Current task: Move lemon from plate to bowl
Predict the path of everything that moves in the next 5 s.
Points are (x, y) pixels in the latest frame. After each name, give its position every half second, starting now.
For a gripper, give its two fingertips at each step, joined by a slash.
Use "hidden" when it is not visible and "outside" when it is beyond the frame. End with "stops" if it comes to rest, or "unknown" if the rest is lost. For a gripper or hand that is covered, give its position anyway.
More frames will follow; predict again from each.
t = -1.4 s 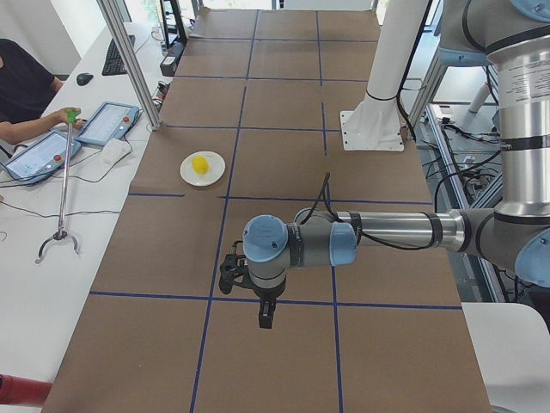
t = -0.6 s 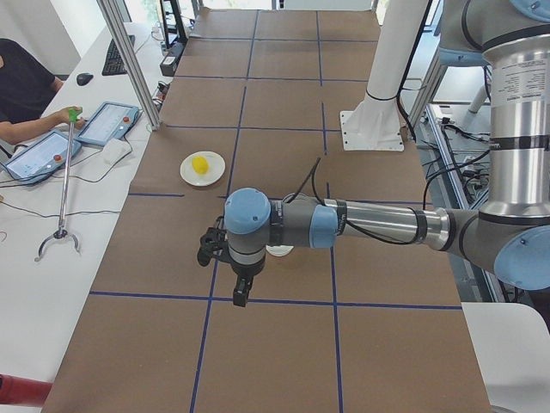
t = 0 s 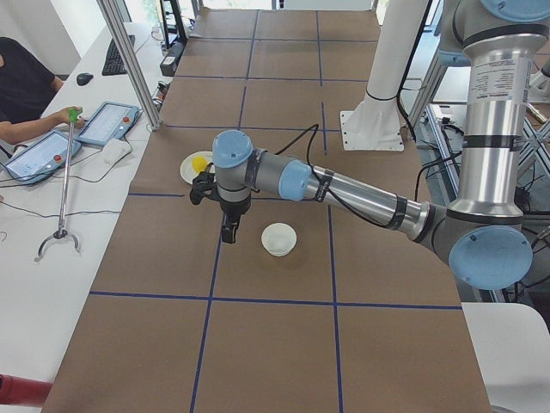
robot's left gripper: (232, 242)/(241, 216) (233, 197)/(241, 176) (223, 165)/(233, 148) (202, 162)/(214, 146) (186, 167)/(198, 153) (186, 169)/(199, 155) (189, 168)/(202, 154) (195, 169)/(207, 155) (196, 173)/(208, 159) stops

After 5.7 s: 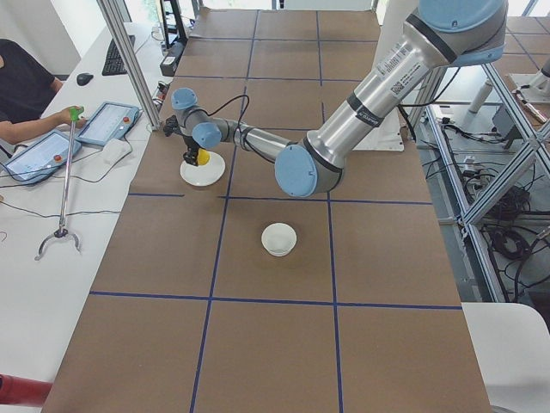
yellow lemon: (200, 157) (219, 172) (237, 190) (255, 213) (269, 231) (275, 234) (278, 237) (278, 237) (278, 237) hidden hidden
robot's left gripper: (196, 166)/(204, 154) (209, 174)/(215, 162) (236, 201)/(241, 187) (259, 228)/(263, 213) (267, 244)/(270, 228) (274, 243)/(275, 227) (275, 244)/(278, 226) (276, 240)/(280, 218) (261, 237)/(269, 214) (243, 258)/(255, 234) (247, 286)/(256, 258)

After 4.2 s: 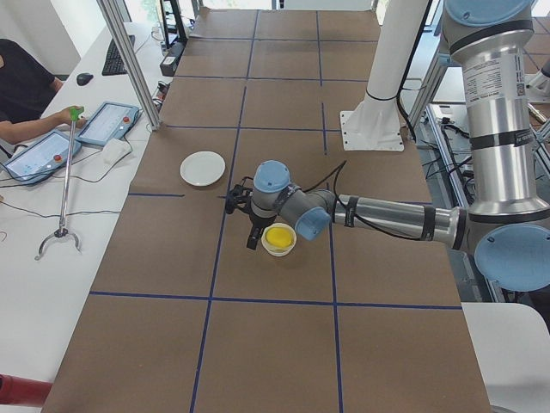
robot's left gripper: (252, 246)/(263, 223) (240, 271)/(252, 245) (256, 299)/(263, 269) (268, 314)/(270, 282) (269, 315)/(272, 282) (265, 313)/(269, 280) (265, 307)/(268, 275) stops

